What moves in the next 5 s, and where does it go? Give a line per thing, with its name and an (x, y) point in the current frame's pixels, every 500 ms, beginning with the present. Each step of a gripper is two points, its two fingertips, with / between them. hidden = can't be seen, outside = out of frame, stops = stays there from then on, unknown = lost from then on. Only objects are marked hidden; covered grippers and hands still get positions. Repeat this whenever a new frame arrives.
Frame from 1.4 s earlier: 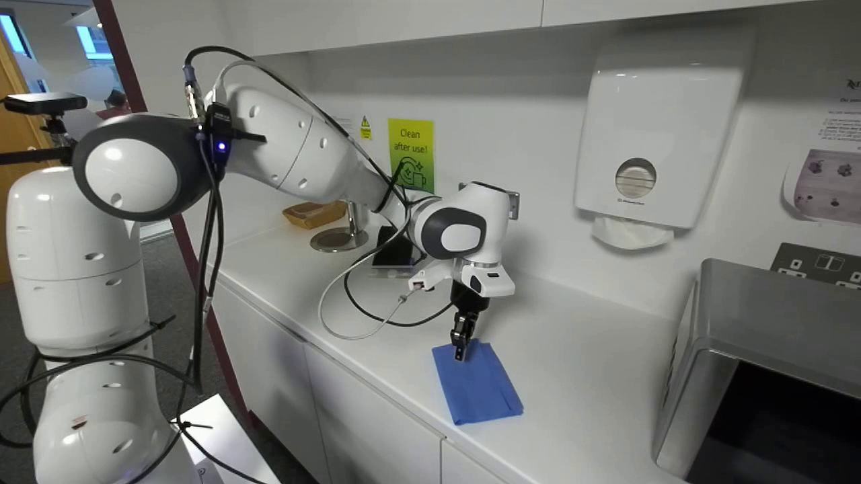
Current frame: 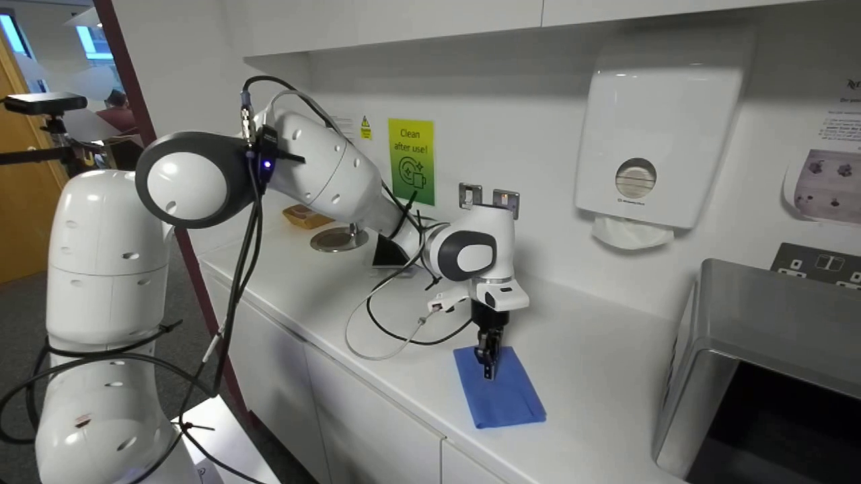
folded blue cloth: (498, 386) (528, 388) (558, 386) (560, 385) (561, 384) (560, 384) (543, 372) (518, 352) (498, 338) (478, 321) (453, 305)
gripper: (489, 378)/(489, 378) (519, 381)/(519, 380) (549, 377)/(550, 377) (568, 355)/(569, 355) (562, 350)/(562, 350) (566, 367)/(566, 366) (553, 360)/(553, 360) (517, 338)/(517, 338) (502, 328)/(503, 327) (478, 309)/(478, 309) (450, 293)/(450, 293)

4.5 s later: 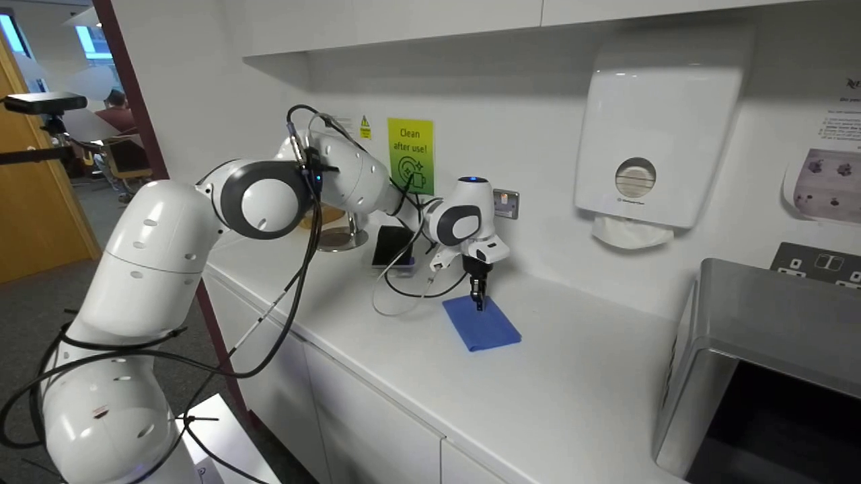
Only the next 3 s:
folded blue cloth: (480, 323) (454, 305) (444, 304) (428, 317) (413, 333) (405, 344) (405, 344)
gripper: (480, 311)/(480, 311) (451, 294)/(451, 294) (442, 294)/(442, 294) (427, 306)/(427, 306) (403, 321)/(403, 321) (409, 326)/(409, 326) (421, 275)/(421, 275)

